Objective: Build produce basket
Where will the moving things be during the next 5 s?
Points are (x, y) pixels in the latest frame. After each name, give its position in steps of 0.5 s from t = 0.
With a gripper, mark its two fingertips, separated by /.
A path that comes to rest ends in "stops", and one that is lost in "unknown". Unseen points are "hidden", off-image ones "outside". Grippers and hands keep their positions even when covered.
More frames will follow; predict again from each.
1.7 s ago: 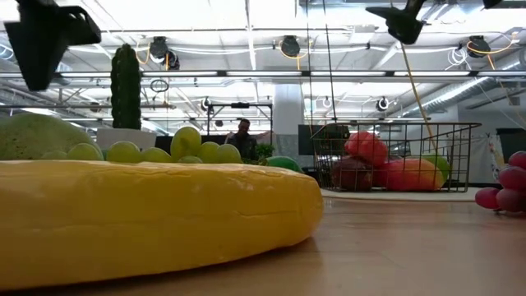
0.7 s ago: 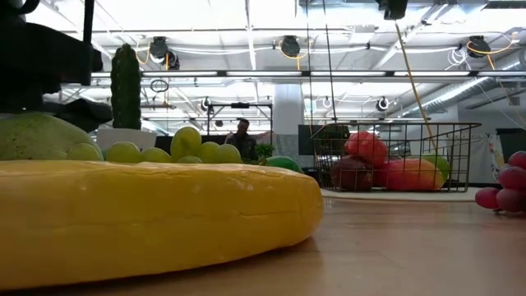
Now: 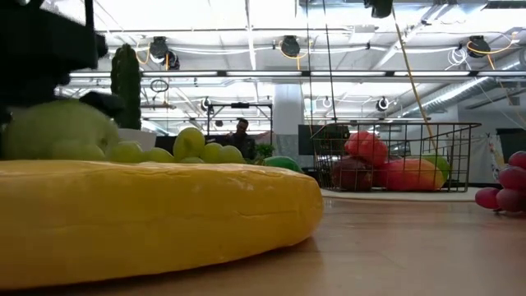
large green mango: (60, 138) hidden hidden hidden hidden hidden hidden hidden (310, 4) (318, 62) (327, 119)
robot's left gripper: (67, 196)/(9, 207) (144, 94)/(119, 84) (234, 3)/outside outside outside outside outside outside (310, 24)/(320, 3) (344, 95)/(357, 81) (332, 124)/(347, 109)
robot's right gripper: outside outside outside outside outside outside/(401, 8) outside/(375, 15) outside/(357, 11) outside outside/(400, 1) outside/(400, 4)

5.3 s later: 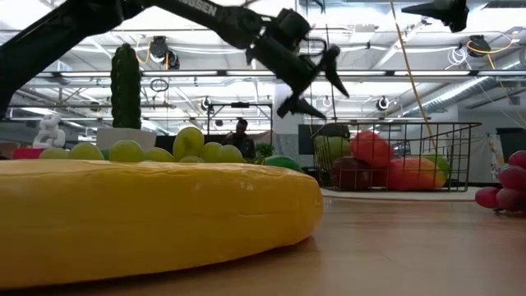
robot's left gripper: (326, 115)/(348, 93) (303, 64)/(317, 45) (239, 48)/(244, 38) (209, 47)/(212, 35) (187, 38)/(192, 23) (188, 34)/(197, 20) (220, 18)/(230, 1) outside outside outside outside
robot's right gripper: outside/(400, 11) outside/(385, 13) outside/(357, 34) outside/(338, 27) outside/(332, 43) outside/(369, 46) outside/(419, 49) outside/(421, 31) outside/(513, 89) outside/(488, 167) outside

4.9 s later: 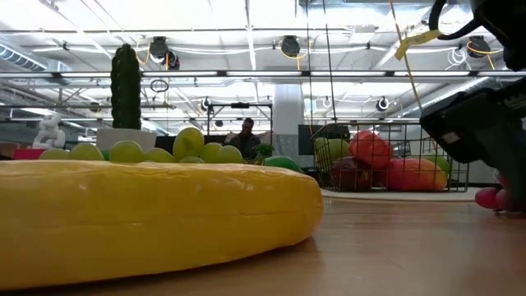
small orange mango: hidden hidden hidden hidden (524, 163) (524, 164) (523, 172) (464, 88) (407, 0) hidden hidden
robot's left gripper: outside outside outside (237, 16)/(245, 0) (222, 25)/(230, 9) (220, 24)/(227, 8) (218, 19)/(223, 2) (215, 11)/outside (219, 15)/outside (226, 27)/(233, 13) (232, 41)/(240, 29)
robot's right gripper: outside/(524, 192) outside outside outside outside/(504, 57) outside outside/(513, 227) outside/(514, 130) outside outside outside

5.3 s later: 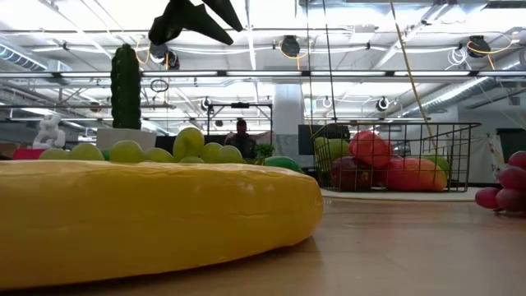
small orange mango: hidden hidden hidden hidden hidden hidden hidden (376, 0) (362, 22) (360, 59) (375, 106)
robot's left gripper: (232, 42)/(241, 31) (232, 43)/(241, 31) (232, 42)/(240, 30) (232, 42)/(240, 30) (233, 42)/(240, 30) (229, 38)/(235, 24) (219, 30)/(225, 14) (187, 50)/(190, 38) (194, 57)/(198, 45) (204, 69)/(210, 60) (206, 74)/(213, 66)
robot's right gripper: outside outside outside outside outside outside outside outside/(369, 10) (353, 7)/(359, 29) (352, 50)/(361, 69) (363, 101)/(375, 115)

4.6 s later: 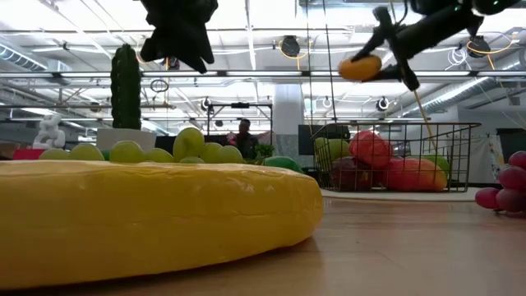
small orange mango: (360, 67) (379, 115) (417, 130) (422, 144) (419, 146) stops
robot's left gripper: (205, 72)/(212, 63) (206, 74)/(213, 66) (207, 76)/(215, 68) (206, 74)/(214, 65) (165, 80)/(175, 72) (147, 65)/(156, 54) (90, 45)/(105, 17) outside outside outside outside
robot's right gripper: (352, 60)/(361, 78) (371, 110)/(384, 123) (408, 129)/(426, 134) (412, 133)/(437, 136) (392, 92)/(419, 104) (381, 39)/(402, 64) (360, 10)/(376, 45) outside/(344, 35) outside/(335, 32) outside/(339, 24) outside/(343, 18)

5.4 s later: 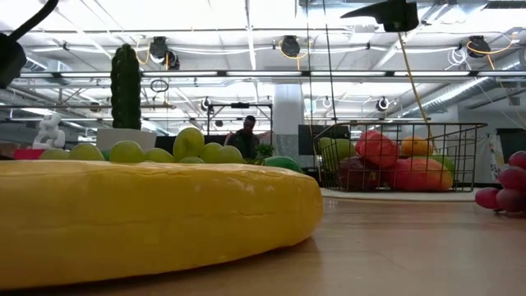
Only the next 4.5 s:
robot's left gripper: outside outside outside (95, 60)/(101, 42) outside outside outside outside outside outside
robot's right gripper: outside/(343, 18) outside/(343, 19) outside/(341, 22) outside/(322, 6) outside outside outside outside outside outside

